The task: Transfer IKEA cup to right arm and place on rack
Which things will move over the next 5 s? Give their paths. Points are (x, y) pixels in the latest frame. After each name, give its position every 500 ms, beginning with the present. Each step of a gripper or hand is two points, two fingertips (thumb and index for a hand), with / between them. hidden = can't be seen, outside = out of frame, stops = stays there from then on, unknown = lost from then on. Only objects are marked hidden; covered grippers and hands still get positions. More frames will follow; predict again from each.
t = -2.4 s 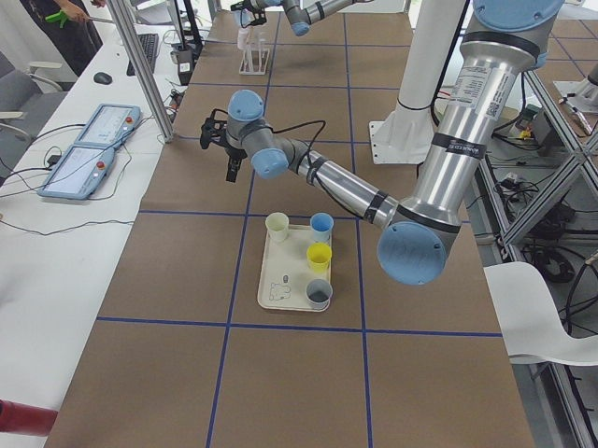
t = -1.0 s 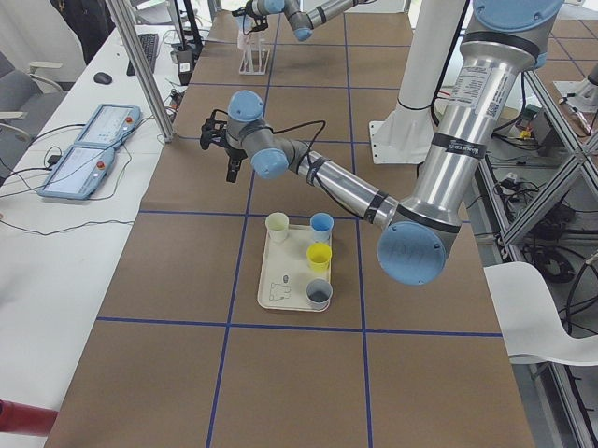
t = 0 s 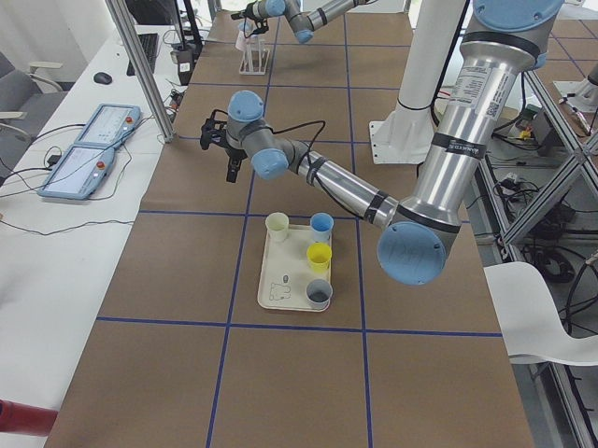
cream cup: (278, 227) (278, 227) (278, 227) (278, 227) (278, 227) hidden (278, 227) (278, 227) (278, 227) (275, 222) (266, 205)
human hand: outside outside outside outside (89, 3)/(87, 7) (100, 7)/(104, 11) (60, 9)/(56, 13) (56, 13)/(55, 18) (65, 16)/(66, 24) (75, 18)/(73, 26) outside
robot's left gripper: (231, 179)/(237, 155) (231, 178)/(238, 154) (232, 178)/(239, 154) (234, 196)/(243, 172) (244, 238)/(256, 213) (266, 261)/(275, 234) (276, 247)/(281, 224) (270, 241)/(272, 219) (273, 239)/(274, 223) (276, 236)/(277, 228) (275, 228)/(275, 227)
robot's right gripper: (247, 12)/(234, 16) (245, 11)/(232, 15) (240, 7)/(226, 6) (244, 21)/(229, 10) (251, 31)/(237, 17) (264, 50)/(253, 39) (273, 62)/(261, 52) (275, 66)/(263, 55) stops

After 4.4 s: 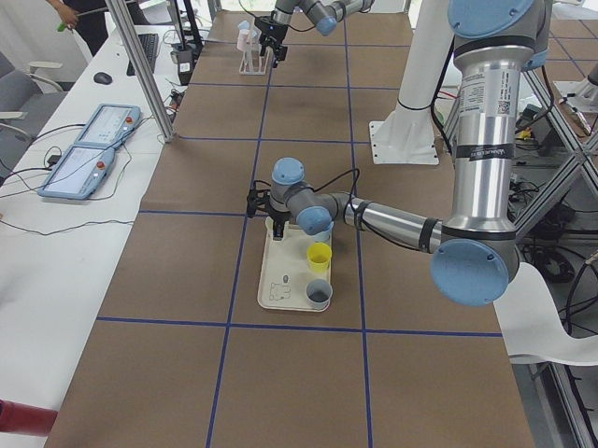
cream cup: (278, 227) (269, 209) (260, 192) (255, 183) hidden hidden hidden hidden hidden hidden hidden
robot's left gripper: (276, 239)/(277, 225) (276, 230)/(276, 230) (266, 215)/(266, 214) (253, 166)/(253, 165) (253, 121)/(252, 120) (256, 102)/(256, 102) (261, 101)/(261, 101) (264, 101)/(264, 100) (264, 98)/(264, 97) stops
robot's right gripper: (275, 67)/(263, 57) (276, 69)/(264, 58) (277, 73)/(264, 62) (273, 82)/(259, 72) (266, 94)/(250, 85) (274, 103)/(257, 93) (276, 102)/(258, 91) stops

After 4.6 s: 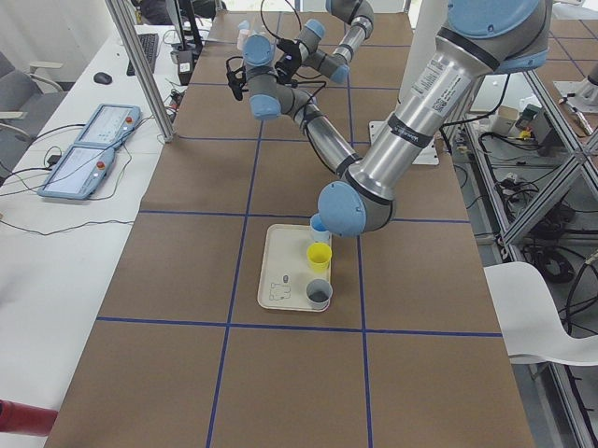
robot's left gripper: (265, 96)/(264, 95) (265, 94)/(264, 94) (266, 97)/(263, 89) (262, 104)/(255, 80) (252, 127)/(249, 102) (251, 147)/(249, 122) (251, 150)/(250, 125) stops
robot's right gripper: (275, 100)/(257, 87) (273, 100)/(257, 88) (271, 99)/(257, 89) (269, 99)/(255, 89) (256, 94)/(244, 83) (244, 71)/(233, 59) (237, 47)/(226, 36) (232, 22)/(223, 18) (232, 11)/(224, 11) (234, 10)/(226, 12) (236, 15)/(227, 17)

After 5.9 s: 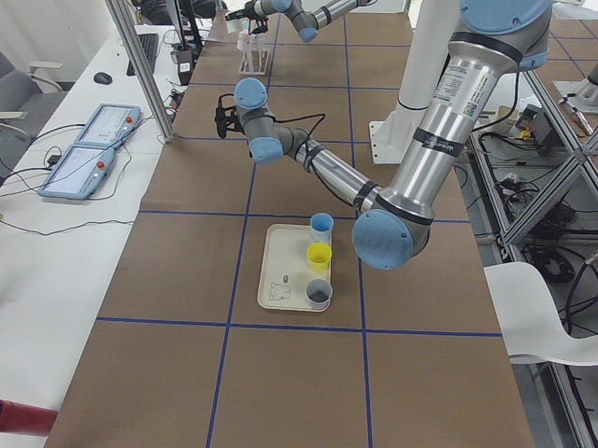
cream cup: (235, 25) (236, 30) (238, 35) (240, 40) (242, 45) stops
robot's left gripper: (253, 152)/(251, 127) (253, 152)/(251, 128) (253, 153)/(251, 128) (253, 153)/(251, 129) (253, 153)/(251, 128) (250, 158)/(249, 132) (250, 184)/(253, 158) (264, 232)/(271, 206) (293, 277)/(302, 250) (313, 310)/(320, 282) (311, 317)/(315, 288)
robot's right gripper: (237, 16)/(228, 18) (238, 20)/(230, 23) (240, 25)/(232, 27) (242, 27)/(232, 30) (242, 27)/(231, 31) (240, 28)/(227, 26) (244, 36)/(231, 23) (252, 47)/(241, 29) (279, 64)/(265, 53) (288, 64)/(275, 54) (288, 64)/(276, 54)

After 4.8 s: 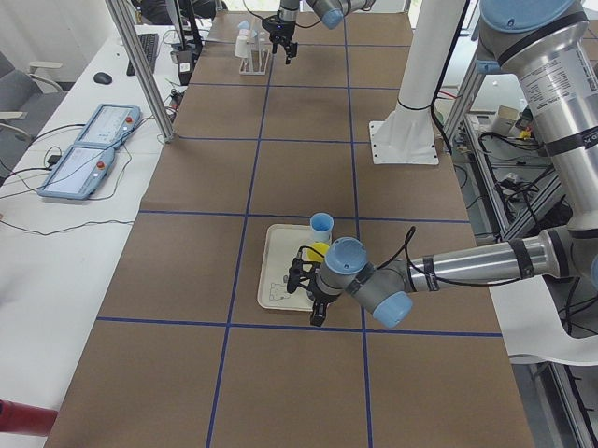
robot's left gripper: (313, 318)/(319, 289) (309, 317)/(313, 289) (310, 311)/(312, 294) (312, 306)/(313, 295) (311, 299)/(312, 298) (308, 293)/(308, 292) (279, 268)/(280, 267) (247, 208)/(247, 207) (235, 152)/(235, 151) (250, 117)/(250, 116) (261, 103)/(261, 102)
robot's right gripper: (288, 64)/(276, 54) (288, 64)/(276, 54) (288, 64)/(276, 54) (288, 64)/(276, 54) (288, 64)/(275, 54) (287, 64)/(274, 54) (281, 66)/(268, 56) (275, 74)/(260, 64) (275, 79)/(258, 70) (278, 86)/(260, 76) (286, 97)/(267, 85)

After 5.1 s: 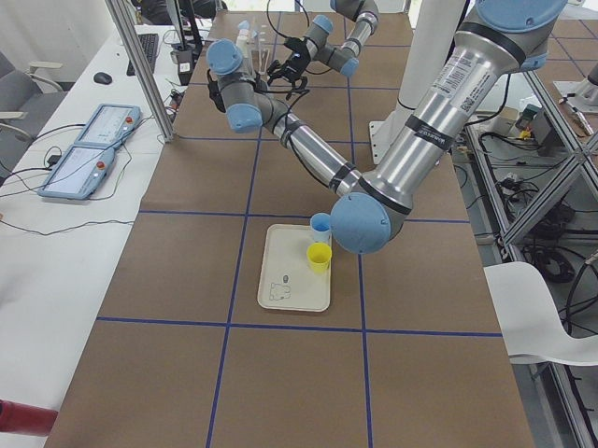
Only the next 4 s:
robot's left gripper: (262, 102)/(261, 101) (270, 99)/(270, 98) (275, 96)/(274, 96) (276, 95)/(276, 94) (278, 95)/(278, 94) (279, 94)/(278, 94) (279, 95)/(279, 94) (280, 94)/(279, 93) (280, 95)/(277, 85)

